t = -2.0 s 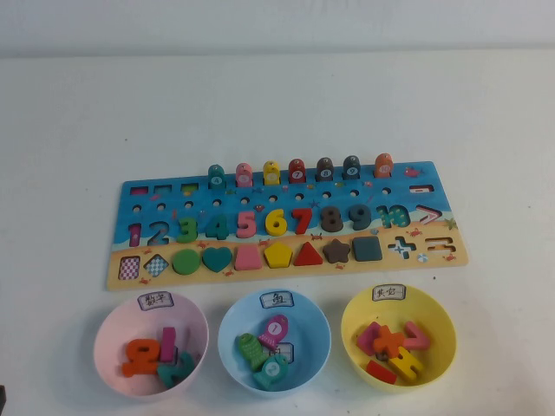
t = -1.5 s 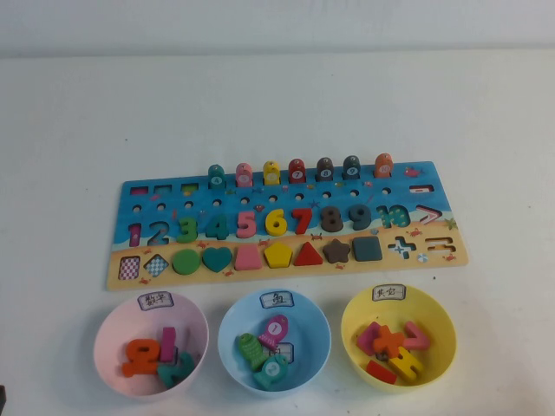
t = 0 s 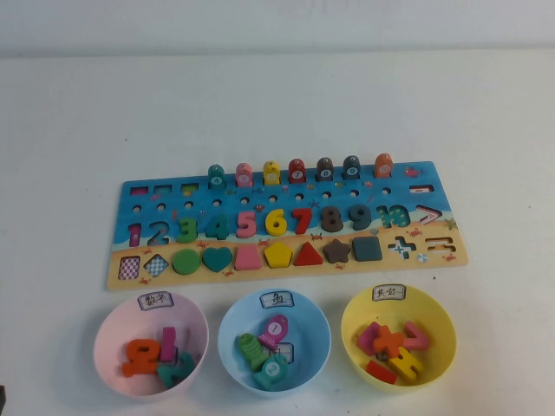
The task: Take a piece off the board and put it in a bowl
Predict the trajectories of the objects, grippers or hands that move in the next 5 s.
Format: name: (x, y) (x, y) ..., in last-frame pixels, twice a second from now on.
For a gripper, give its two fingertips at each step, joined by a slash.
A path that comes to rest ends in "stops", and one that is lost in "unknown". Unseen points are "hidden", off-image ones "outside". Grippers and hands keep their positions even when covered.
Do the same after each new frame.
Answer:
black robot gripper: outside outside outside (396, 251)/(388, 235) (380, 250)/(371, 233) (373, 259)/(367, 237) stops

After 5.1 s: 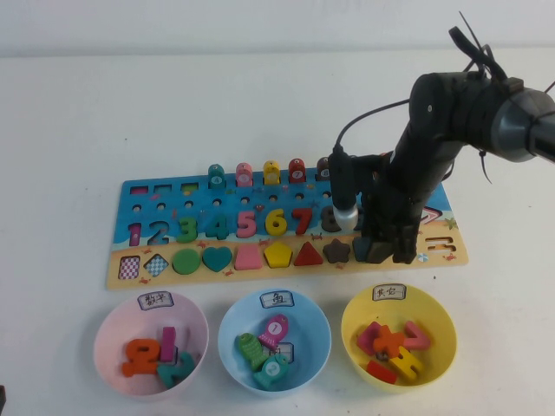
dark blue square piece: (368, 249) (366, 222) (372, 229) (387, 281) (397, 327) (404, 356) (404, 359) stops
black robot gripper: (370, 261)/(367, 237) (368, 234)/(365, 211) (374, 243)/(368, 219) (387, 298)/(379, 273) (392, 346)/(392, 318) (419, 380)/(420, 352) (477, 393)/(474, 369) (523, 404)/(517, 383) outside outside outside

